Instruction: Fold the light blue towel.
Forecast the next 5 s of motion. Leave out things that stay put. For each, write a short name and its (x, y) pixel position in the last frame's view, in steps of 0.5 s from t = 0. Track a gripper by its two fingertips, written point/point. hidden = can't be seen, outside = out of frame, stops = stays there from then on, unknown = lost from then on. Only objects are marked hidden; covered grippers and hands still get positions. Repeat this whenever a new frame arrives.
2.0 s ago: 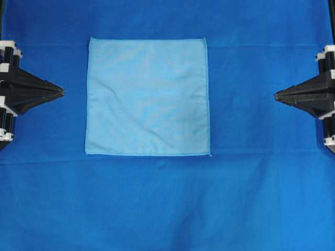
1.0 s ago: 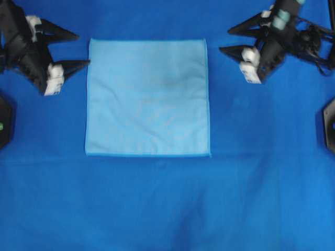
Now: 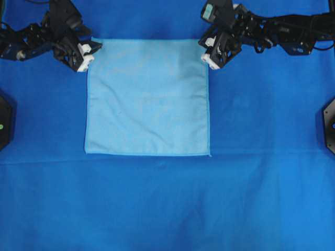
light blue towel: (148, 97) (147, 97) (146, 93) (145, 105) (145, 119) (145, 122) stops
robot's left gripper: (89, 30)/(101, 45) (94, 40)/(96, 43) (93, 33)/(95, 37) (95, 76)/(96, 80) (89, 129)/(89, 133) (90, 135)/(89, 140) (93, 120)/(91, 149) (94, 86)/(97, 113) (97, 82)/(102, 107) (97, 93)/(99, 100) (97, 94)/(98, 99)
robot's right gripper: (196, 45)/(205, 31) (200, 43)/(204, 36) (198, 36)/(202, 29) (197, 76)/(199, 67) (202, 126)/(204, 116) (199, 133)/(201, 123) (198, 143)/(202, 113) (196, 113)/(203, 85) (196, 101)/(205, 76) (201, 96)/(204, 88) (200, 96)/(203, 88)

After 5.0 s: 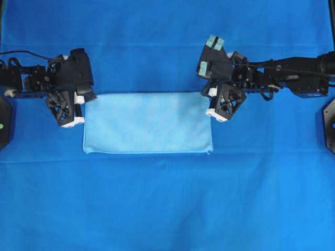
light blue towel: (147, 123) (147, 115) (154, 95) (159, 97) (170, 93) (177, 92) (201, 91) (220, 91) (200, 93) (191, 92) (184, 93)
robot's left gripper: (97, 94)/(98, 99) (96, 87)/(97, 91) (84, 85)/(84, 91) (95, 102)/(95, 107) (146, 142)/(144, 147) (180, 146)/(179, 152) (206, 146)/(206, 151) (237, 151)/(236, 156) (177, 148)/(177, 153) (170, 147)/(170, 152) (175, 137)/(172, 167)
robot's right gripper: (200, 96)/(203, 88) (198, 89)/(201, 80) (209, 84)/(212, 73) (210, 67)/(213, 57) (188, 21)/(193, 11) (171, 10)/(176, 1) (198, 14)/(203, 5) (221, 18)/(226, 9) (183, 21)/(188, 13) (175, 24)/(179, 15) (170, 31)/(181, 3)

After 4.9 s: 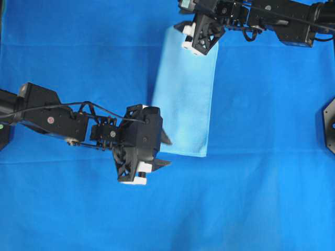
light blue towel: (184, 93) (181, 94) (181, 94) (181, 94) (181, 94) (181, 94) (181, 93) (181, 91) (180, 88) (180, 84) (180, 93)
robot's left gripper: (174, 142)/(171, 165) (169, 121)/(167, 155) (124, 74)/(126, 108) (95, 67)/(99, 101) (97, 63)/(102, 96) (143, 31)/(152, 63) (162, 24)/(173, 49) (160, 27)/(166, 39) (162, 36)/(164, 40) (160, 26)/(161, 30) (157, 42)/(158, 46)
robot's right gripper: (170, 31)/(181, 4) (173, 35)/(182, 7) (221, 67)/(229, 37) (243, 82)/(250, 54) (241, 80)/(249, 53) (218, 40)/(231, 17) (201, 46)/(214, 26) (200, 42)/(209, 28) (201, 39)/(206, 32) (199, 27)/(204, 18) (198, 48)/(203, 39)

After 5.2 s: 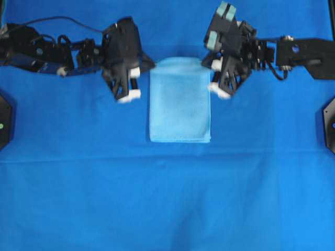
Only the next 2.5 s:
light blue towel: (180, 100) (180, 110) (180, 112) (181, 113) stops
robot's left gripper: (157, 64)/(158, 69) (155, 119)/(155, 124) (154, 126)/(153, 131) (156, 118)/(154, 141) (144, 108)/(142, 134) (92, 92)/(89, 122)
robot's right gripper: (200, 68)/(204, 59) (203, 112)/(206, 102) (200, 121)/(203, 111) (193, 134)/(201, 106) (194, 136)/(202, 104) (235, 121)/(240, 86)

